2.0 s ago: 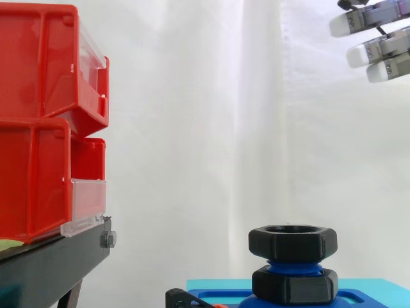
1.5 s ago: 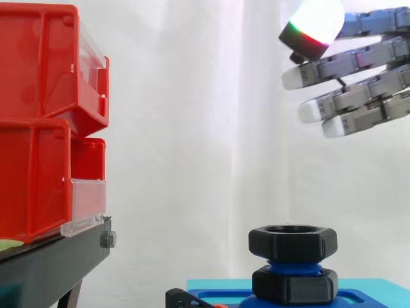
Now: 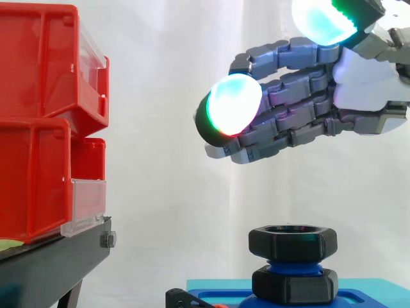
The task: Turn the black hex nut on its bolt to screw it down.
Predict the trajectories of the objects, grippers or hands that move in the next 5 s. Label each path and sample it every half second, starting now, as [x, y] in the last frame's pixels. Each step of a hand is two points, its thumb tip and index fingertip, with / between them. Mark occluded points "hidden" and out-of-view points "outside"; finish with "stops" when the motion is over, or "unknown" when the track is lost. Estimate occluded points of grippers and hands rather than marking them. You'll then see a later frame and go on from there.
five-fingered robot hand: [304, 14]/[225, 123] [289, 41]/[205, 156] [274, 98]/[196, 207] [280, 121]/[201, 221] [287, 142]/[208, 233] [295, 164]/[215, 246] [299, 181]/[221, 255] [298, 191]/[225, 259] [298, 202]/[229, 264] [301, 212]/[231, 267] [297, 201]/[230, 254]

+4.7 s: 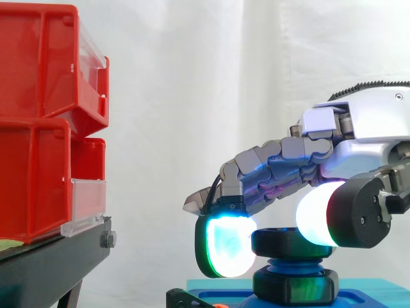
five-fingered robot hand: [302, 216]/[233, 269] [294, 192]/[228, 244] [277, 160]/[214, 210] [277, 138]/[202, 195] [286, 151]/[201, 217] [281, 162]/[199, 231] [280, 166]/[201, 236] [290, 177]/[210, 248] [301, 186]/[222, 260] [303, 167]/[228, 259] [305, 148]/[234, 257]

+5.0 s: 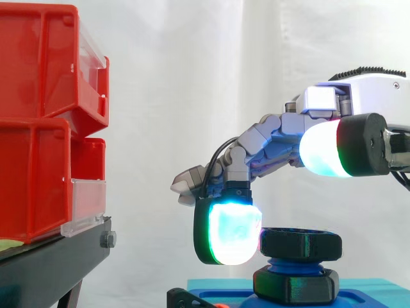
five-fingered robot hand: [305, 148]/[234, 257] [299, 139]/[240, 238] [291, 100]/[229, 201] [285, 79]/[216, 195] [291, 98]/[218, 214] [299, 123]/[222, 232] [293, 121]/[217, 229] [296, 133]/[221, 242] [303, 149]/[230, 257] [306, 164]/[234, 267] [308, 170]/[234, 269]

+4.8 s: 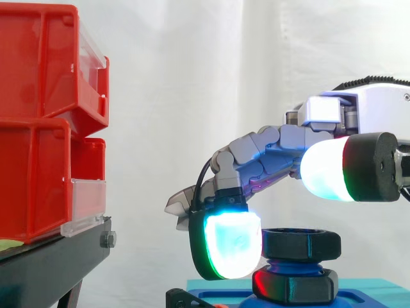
five-fingered robot hand: [306, 169]/[235, 270] [311, 171]/[233, 268] [315, 169]/[240, 260] [317, 162]/[245, 248] [309, 127]/[231, 219] [299, 113]/[217, 221] [299, 153]/[217, 257] [300, 177]/[222, 277] [307, 173]/[228, 269] [311, 172]/[232, 261] [315, 176]/[241, 257]

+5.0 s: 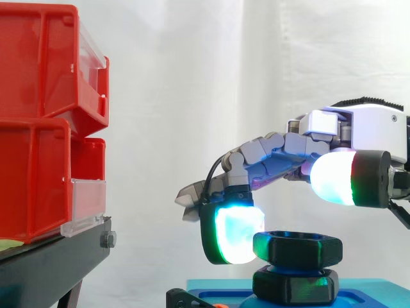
five-fingered robot hand: [315, 176]/[241, 257] [320, 173]/[252, 246] [303, 134]/[232, 212] [288, 146]/[208, 235] [296, 162]/[210, 267] [306, 178]/[220, 288] [311, 181]/[225, 287] [311, 183]/[227, 279] [311, 184]/[229, 271] [316, 192]/[245, 268] [306, 138]/[224, 219]

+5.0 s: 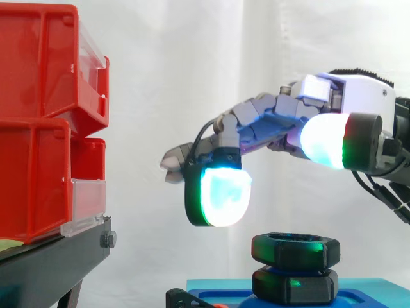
five-fingered robot hand: [306, 138]/[224, 219] [295, 132]/[212, 228] [290, 141]/[209, 241] [293, 168]/[216, 258] [296, 179]/[220, 266] [298, 176]/[222, 259] [300, 165]/[224, 244] [303, 155]/[226, 228] [301, 155]/[217, 243] [307, 175]/[220, 265] [311, 188]/[224, 275]

